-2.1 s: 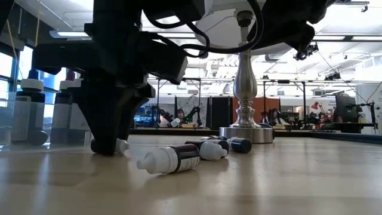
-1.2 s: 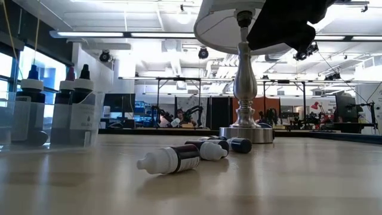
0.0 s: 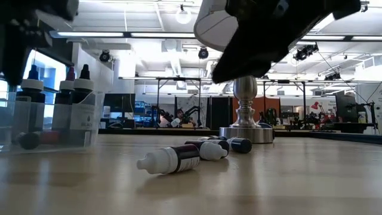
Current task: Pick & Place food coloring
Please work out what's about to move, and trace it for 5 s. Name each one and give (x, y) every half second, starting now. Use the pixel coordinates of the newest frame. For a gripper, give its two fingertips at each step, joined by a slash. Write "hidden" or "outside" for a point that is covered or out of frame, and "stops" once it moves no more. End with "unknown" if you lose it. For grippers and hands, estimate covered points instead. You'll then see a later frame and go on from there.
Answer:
small dark food coloring bottle: (238, 145) (238, 145) (238, 145) (238, 145) (234, 145) hidden hidden (11, 140) stops
small maroon food coloring bottle: (169, 159) (169, 159) (169, 159) (169, 159) (169, 159) (169, 159) (169, 159) (169, 159) (169, 159) (169, 159) (139, 155)
robot's left gripper: (13, 70)/outside (67, 16)/outside (75, 17)/(67, 1) (80, 17)/(73, 2) (80, 17)/(73, 2) outside outside outside (71, 1)/outside (136, 10)/outside (179, 99)/(185, 83)
robot's right gripper: (213, 75)/(212, 78) (203, 81)/(202, 82) (223, 106)/(226, 109) (233, 150)/(237, 147) (232, 158)/(234, 157) (107, 38)/(113, 43) (13, 82)/(26, 82) (16, 67)/(37, 70) outside outside/(229, 8) (237, 51)/(238, 52)

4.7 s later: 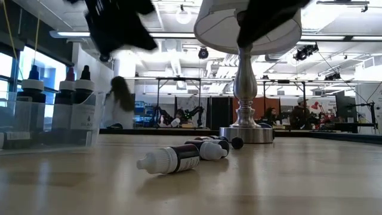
small maroon food coloring bottle: (169, 159) (118, 152) (76, 146) (71, 146) (65, 145) (63, 141) (58, 104) (3, 27) hidden hidden hidden
robot's left gripper: (156, 31)/outside (180, 116)/(186, 106) (171, 148)/(175, 149) (140, 96)/(120, 98) (81, 125)/(50, 132) (70, 138)/(45, 145) (70, 92)/(58, 92) outside outside outside (25, 73)/(2, 75)
robot's right gripper: (238, 43)/(239, 45) (237, 50)/(238, 52) (235, 48)/(236, 51) (233, 47)/(234, 50) (235, 47)/(236, 51) (233, 47)/(234, 51) (233, 46)/(234, 50) (229, 43)/(231, 48) (221, 40)/(223, 46) (219, 40)/(220, 47) (219, 84)/(222, 88)

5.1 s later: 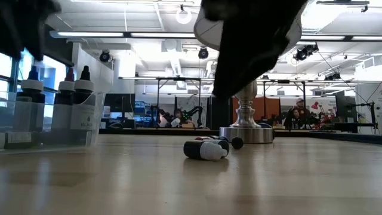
small dark food coloring bottle: (215, 148) (215, 148) (225, 147) (233, 147) (238, 147) (260, 159) (268, 164) (264, 164) (261, 163) hidden hidden
robot's left gripper: (39, 51)/(18, 48) outside (50, 11)/outside (49, 11)/outside (49, 11)/outside (49, 11)/outside (48, 11)/outside (47, 12)/outside (48, 11)/outside (48, 11)/outside outside
robot's right gripper: (215, 96)/(219, 99) (206, 139)/(213, 138) (209, 147)/(215, 146) (222, 165)/(222, 159) (229, 167)/(229, 164) (218, 156)/(218, 155) (217, 105)/(213, 107) (249, 147)/(224, 139) (259, 187)/(235, 173) (184, 128)/(181, 128) outside/(11, 44)

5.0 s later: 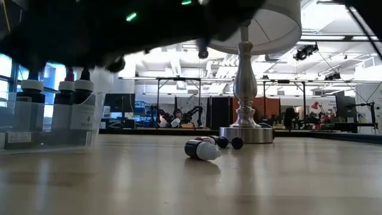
small brown food coloring bottle: (202, 150) (202, 150) (202, 150) (202, 150) (173, 151) (144, 152) (123, 151) (134, 150) (138, 148) stops
robot's left gripper: outside outside outside outside (197, 77)/(187, 67) (202, 125)/(192, 128) (168, 142)/(157, 144) (149, 111)/(136, 110) (138, 120)/(126, 121) (136, 120)/(130, 121) (146, 119)/(144, 118)
robot's right gripper: outside/(11, 44) (5, 86)/(24, 87) (121, 10)/(126, 19) (243, 79)/(241, 83) (299, 124)/(293, 121) (311, 117)/(305, 111) (290, 113)/(289, 108) (282, 113)/(282, 109) (281, 113)/(281, 109) (276, 113)/(276, 109) (276, 113)/(275, 109)

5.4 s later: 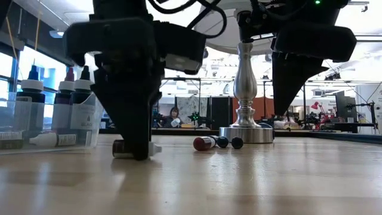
small brown food coloring bottle: (136, 149) (136, 149) (73, 85) hidden hidden hidden hidden hidden hidden hidden hidden
small red food coloring bottle: (205, 143) (205, 143) (205, 143) (205, 143) (205, 143) (205, 143) (205, 143) (205, 143) (205, 143) (209, 143) (125, 67)
robot's left gripper: (146, 146)/(144, 148) (143, 144)/(140, 145) (77, 79)/(70, 80) (2, 57)/outside outside outside (23, 21)/(8, 18) outside outside outside outside
robot's right gripper: (276, 113)/(276, 109) (277, 113)/(277, 109) (276, 113)/(276, 109) (270, 112)/(271, 109) (267, 112)/(267, 108) (236, 105)/(238, 104) (230, 107)/(227, 105) (194, 100)/(189, 98) (205, 143)/(195, 137) (205, 154)/(199, 151) (119, 88)/(119, 89)

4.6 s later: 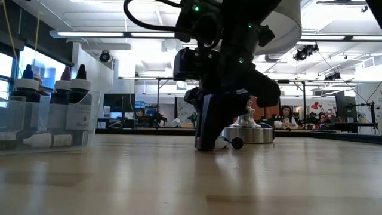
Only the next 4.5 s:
small red food coloring bottle: (211, 143) (104, 48) (15, 25) hidden hidden hidden hidden hidden hidden hidden
small dark food coloring bottle: (238, 143) (238, 143) (238, 143) (238, 143) (238, 143) (238, 143) (240, 143) (242, 143) (248, 143) (102, 55)
robot's right gripper: (204, 153)/(199, 151) (91, 39)/(93, 43) outside/(8, 4) outside/(12, 70) outside (201, 66)/(196, 66) (230, 93)/(220, 94) (260, 147)/(246, 143) (260, 155)/(249, 152) (138, 91)/(136, 94)

